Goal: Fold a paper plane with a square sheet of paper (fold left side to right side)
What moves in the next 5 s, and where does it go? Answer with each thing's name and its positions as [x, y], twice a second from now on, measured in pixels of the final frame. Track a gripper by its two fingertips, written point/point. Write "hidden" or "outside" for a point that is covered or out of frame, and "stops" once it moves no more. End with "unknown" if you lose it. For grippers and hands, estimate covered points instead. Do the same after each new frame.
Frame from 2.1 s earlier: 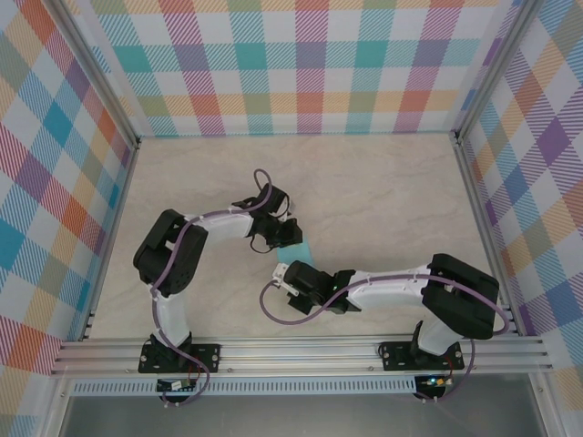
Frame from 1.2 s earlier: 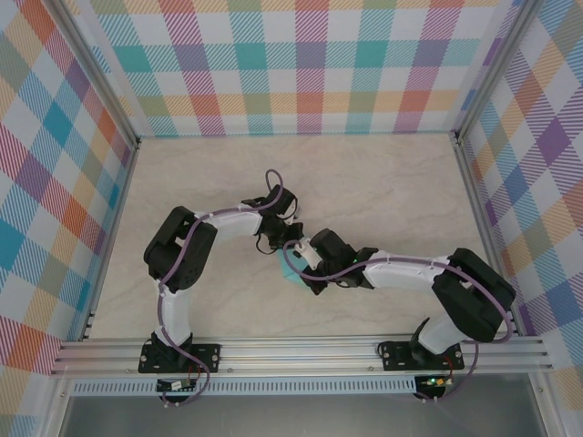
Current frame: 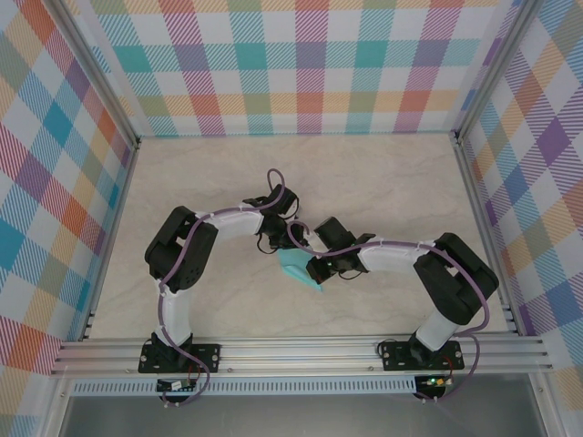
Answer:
robot's left gripper: [301, 247]/[301, 247] [301, 247]/[301, 247] [301, 247]/[301, 247] [294, 246]/[299, 246] [287, 241]/[289, 241] [300, 263]/[300, 263] [295, 271]/[295, 271] stops
robot's right gripper: [310, 271]/[310, 271] [312, 269]/[312, 269] [313, 270]/[313, 270] [313, 270]/[313, 270] [312, 270]/[312, 270] [312, 270]/[312, 270] [313, 270]/[313, 270] [311, 271]/[314, 269] [306, 266]/[312, 264] [305, 286]/[311, 286] [310, 285]/[316, 285]

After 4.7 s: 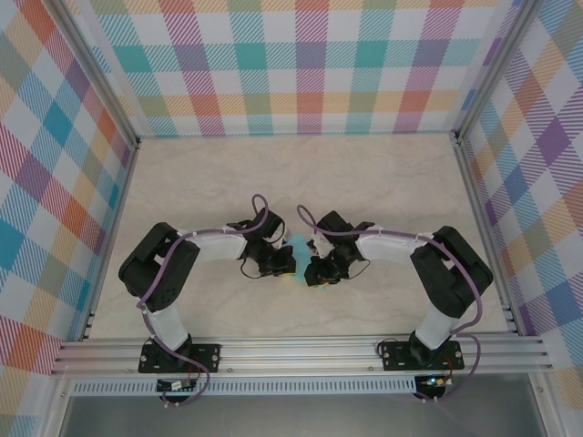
robot's left gripper: [294, 273]/[294, 273] [294, 273]/[294, 273] [294, 273]/[294, 273] [294, 273]/[294, 273] [294, 273]/[294, 273] [291, 269]/[294, 268] [307, 279]/[307, 279] [312, 281]/[312, 281] [309, 282]/[309, 282] [295, 273]/[295, 273] [276, 271]/[276, 271]
robot's right gripper: [308, 285]/[313, 285] [312, 286]/[318, 285] [317, 288]/[320, 288] [331, 295]/[334, 295] [319, 287]/[321, 287] stops

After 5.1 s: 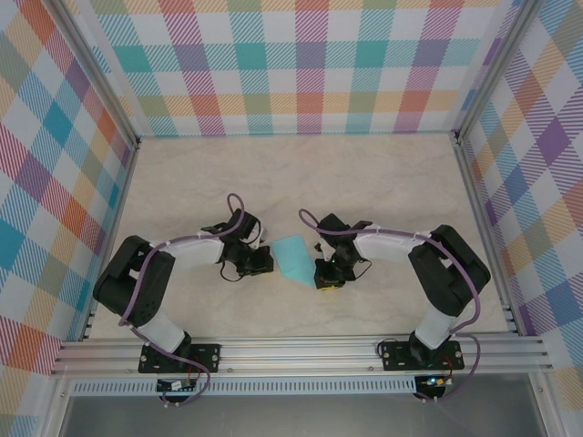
robot's left gripper: [271, 270]/[272, 270] [274, 262]/[278, 260] [302, 268]/[306, 267] [308, 267]/[310, 266] [309, 271]/[310, 271] [312, 280]/[312, 280] [308, 285]/[308, 285] [303, 278]/[303, 278] [291, 272]/[291, 272] [275, 267]/[275, 267] [267, 254]/[275, 251]
robot's right gripper: [320, 287]/[323, 287] [319, 274]/[324, 274] [325, 272]/[330, 271] [317, 287]/[320, 286] [319, 288]/[321, 288] [319, 288]/[321, 288] [319, 288]/[321, 288] [318, 288]/[320, 288] [316, 286]/[317, 286] [314, 285]/[317, 285] [310, 268]/[321, 265]

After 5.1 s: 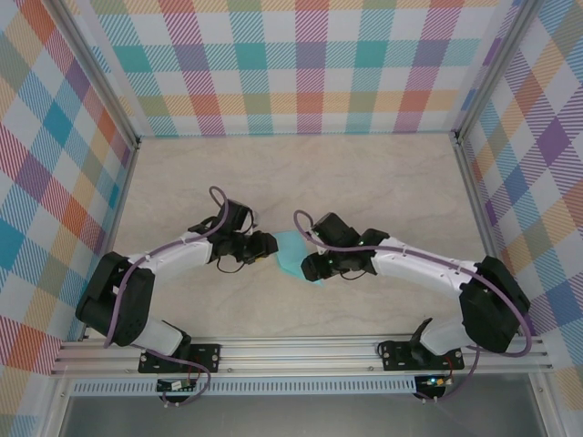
robot's left gripper: [267, 254]/[276, 250] [271, 258]/[280, 251] [278, 251]/[285, 247] [281, 250]/[282, 249] [280, 249]/[282, 248] [274, 250]/[282, 244] [257, 247]/[276, 237] [269, 259]/[282, 252] [282, 260]/[294, 254] [289, 261]/[300, 256] [290, 264]/[301, 259]
robot's right gripper: [307, 271]/[319, 266] [296, 278]/[310, 265] [294, 283]/[309, 268] [292, 284]/[306, 269] [297, 277]/[305, 269] [302, 272]/[305, 270] [304, 271]/[306, 269] stops

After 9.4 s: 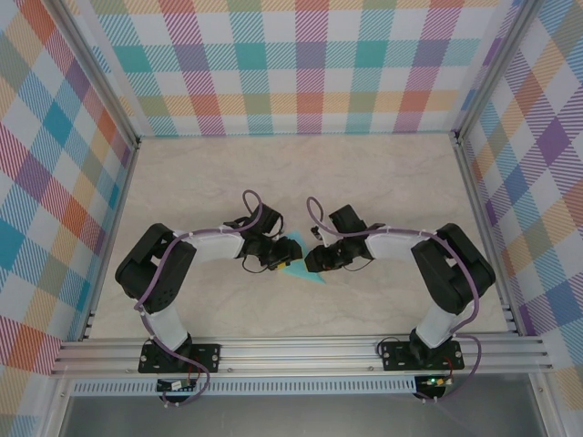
robot's left gripper: [289, 263]/[300, 259] [289, 263]/[300, 259] [289, 263]/[300, 259] [289, 263]/[300, 259] [289, 263]/[300, 259] [289, 263]/[300, 259] [289, 263]/[300, 259] [288, 263]/[299, 259] [285, 261]/[294, 257] [296, 247]/[299, 245] [295, 251]/[298, 250]

